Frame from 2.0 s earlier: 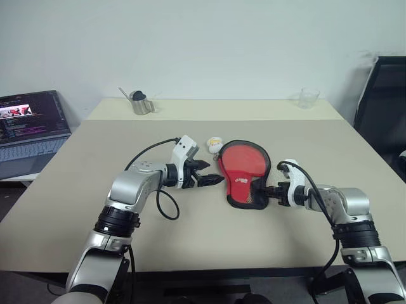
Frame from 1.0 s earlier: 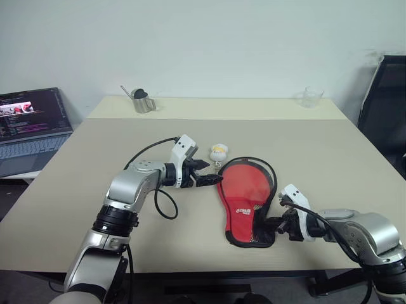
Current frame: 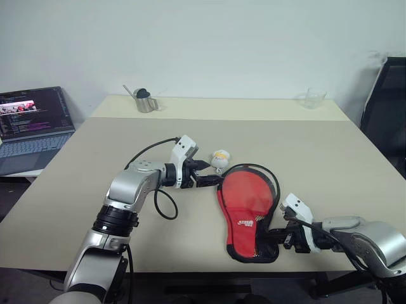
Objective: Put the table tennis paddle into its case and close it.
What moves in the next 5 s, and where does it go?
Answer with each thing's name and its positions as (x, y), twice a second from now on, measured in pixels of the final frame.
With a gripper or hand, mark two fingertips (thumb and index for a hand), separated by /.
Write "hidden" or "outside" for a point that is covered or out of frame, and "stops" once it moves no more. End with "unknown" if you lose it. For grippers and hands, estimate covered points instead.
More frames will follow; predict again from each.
left gripper: (223, 179)/(211, 165) (223, 178)/(210, 165) (222, 178)/(209, 165) (222, 178)/(209, 165) (222, 177)/(209, 164) (224, 168)/(212, 160) (227, 157)/(217, 156) (232, 162)/(222, 158) (233, 170)/(225, 165) (229, 179)/(225, 172) (233, 173)/(229, 169)
right gripper: (264, 236)/(265, 232) (262, 245)/(268, 234) (261, 254)/(271, 235) (277, 253)/(285, 234) (285, 247)/(292, 229) (260, 212)/(272, 199) (228, 189)/(244, 180) (225, 191)/(242, 181) (223, 193)/(240, 183) stops

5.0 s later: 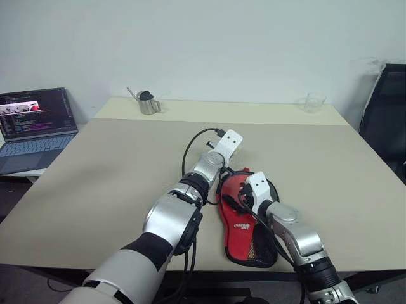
white handheld controller: hidden (14, 151) (34, 189) (30, 204) (22, 202) hidden hidden hidden hidden hidden hidden
left gripper: (233, 173)/(229, 169) (247, 172)/(244, 169) (256, 170)/(253, 167) (257, 172)/(257, 158) (257, 168)/(255, 150) (258, 153)/(249, 143) (231, 152)/(223, 137) (236, 172)/(226, 158) (258, 191)/(246, 179) (254, 189)/(241, 178) (255, 189)/(242, 178)
right gripper: (222, 194)/(240, 184) (224, 201)/(240, 187) (225, 203)/(241, 189) (226, 205)/(241, 191) (228, 204)/(243, 191) (233, 202)/(249, 189) (246, 204)/(261, 192) (258, 183)/(273, 177) (265, 150)/(281, 155) (247, 158)/(261, 160) (251, 156)/(264, 160)
human hand: outside (6, 170)/(5, 132) (28, 213)/(58, 178) (17, 230)/(66, 184) (3, 227)/(62, 181) outside outside outside outside outside outside

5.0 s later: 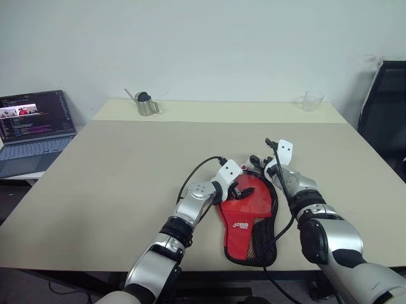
red and black paddle case: (247, 215) (248, 215) (248, 216) (248, 216) (248, 216) (249, 217) (249, 217) (251, 218) (254, 219) (257, 220) (258, 220)
red table tennis paddle: (246, 208) (247, 208) (247, 208) (247, 208) (247, 209) (247, 209) (247, 209) (250, 210) (252, 211) (256, 212) (256, 212)
white plush zipper charm: (256, 163) (254, 162) (255, 163) (255, 163) (255, 163) (256, 163) (254, 163) (265, 160) (281, 166) (300, 179) (303, 193)
left gripper: (255, 189)/(242, 178) (255, 189)/(242, 178) (255, 189)/(243, 178) (256, 189)/(243, 178) (256, 189)/(243, 178) (256, 189)/(244, 178) (256, 189)/(244, 178) (258, 189)/(246, 178) (261, 190)/(249, 179) (265, 192)/(252, 180) (266, 193)/(253, 180)
right gripper: (251, 156)/(264, 160) (244, 148)/(259, 152) (247, 151)/(262, 155) (248, 153)/(261, 157) (247, 155)/(259, 160) (247, 158)/(256, 163) (247, 163)/(252, 162) (257, 159)/(263, 158) (274, 166)/(280, 165) (294, 182)/(299, 179) (298, 196)/(304, 194)

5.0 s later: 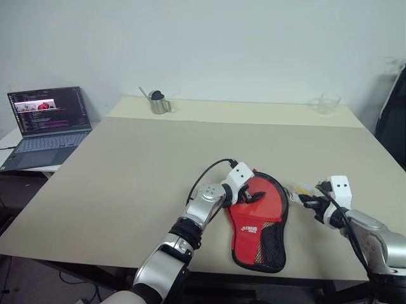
red and black paddle case: (258, 220) (258, 221) (258, 222) (257, 225) (256, 228) (255, 231) (255, 228) (255, 227) (256, 227) (252, 224) (249, 222)
red table tennis paddle: (256, 212) (257, 213) (257, 214) (256, 217) (255, 220) (254, 222) (254, 219) (254, 218) (255, 218) (251, 215) (248, 213)
white plush zipper charm: (303, 193) (306, 210) (309, 231) (306, 242) (303, 251) (300, 258) (300, 244) (295, 237) (296, 237) (292, 232) (288, 229)
left gripper: (266, 193)/(253, 180) (266, 193)/(254, 180) (266, 195)/(254, 181) (267, 198)/(254, 182) (267, 200)/(255, 184) (267, 202)/(256, 186) (266, 193)/(256, 178) (247, 189)/(240, 171) (215, 195)/(212, 176) stops
right gripper: (298, 196)/(304, 194) (302, 212)/(308, 210) (306, 237)/(313, 232) (302, 248)/(311, 244) (298, 258)/(309, 254) (295, 267)/(306, 262) (296, 268)/(309, 250) (298, 232)/(310, 215) (273, 191)/(291, 186) (273, 192)/(278, 189) (268, 189)/(273, 187)

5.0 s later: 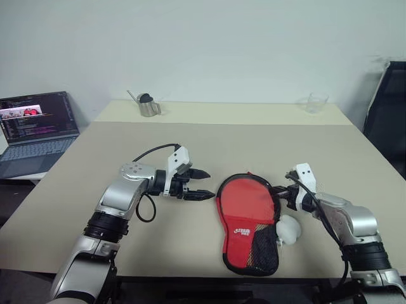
red and black paddle case: (249, 222) (247, 219) (247, 220) (246, 219) (243, 218) (239, 213) (238, 208) (243, 209) stops
red table tennis paddle: (248, 213) (246, 211) (246, 211) (245, 211) (242, 209) (238, 205) (237, 201) (242, 201) stops
white plush zipper charm: (288, 229) (287, 226) (287, 227) (285, 226) (282, 224) (278, 221) (279, 219) (284, 221) stops
left gripper: (216, 195)/(211, 177) (217, 194)/(212, 175) (217, 194)/(212, 176) (217, 194)/(212, 176) (217, 194)/(211, 176) (218, 193)/(212, 175) (224, 193)/(217, 174) (239, 187)/(230, 168) (258, 195)/(249, 176) stops
right gripper: (268, 189)/(273, 187) (261, 182)/(265, 179) (255, 182)/(268, 177) (252, 182)/(265, 177) (252, 180)/(260, 176) (249, 175)/(254, 172) (245, 169)/(253, 167) (251, 173)/(267, 166) (278, 195)/(291, 181) (279, 220)/(288, 201) (276, 233)/(285, 209)

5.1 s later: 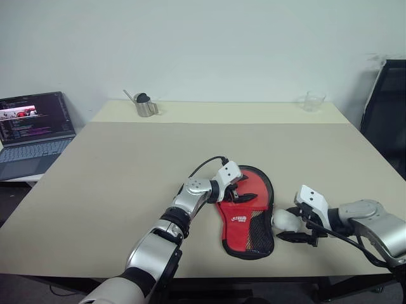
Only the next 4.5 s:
red and black paddle case: (245, 210) (245, 210) (245, 211) (246, 214) (248, 218) (248, 219) (249, 217) stops
red table tennis paddle: (244, 203) (244, 203) (244, 204) (245, 207) (246, 211) (247, 211) (248, 210) (246, 207) stops
white plush zipper charm: (286, 222) (287, 231) (290, 253) (292, 276) (300, 303) (301, 303) (298, 300) (281, 293) (284, 299) (280, 297)
left gripper: (258, 195)/(249, 177) (258, 195)/(248, 177) (257, 195)/(247, 178) (255, 196)/(245, 179) (251, 198)/(241, 182) (249, 200)/(240, 184) (250, 198)/(240, 181) (246, 196)/(237, 179) (241, 196)/(233, 179) (194, 176)/(189, 157)
right gripper: (276, 235)/(285, 210) (282, 238)/(288, 224) (287, 259)/(292, 245) (290, 282)/(295, 267) (300, 303)/(303, 293) (301, 303)/(303, 293) (304, 303)/(301, 289) (303, 290)/(298, 262) (285, 218)/(284, 187) (296, 209)/(297, 182)

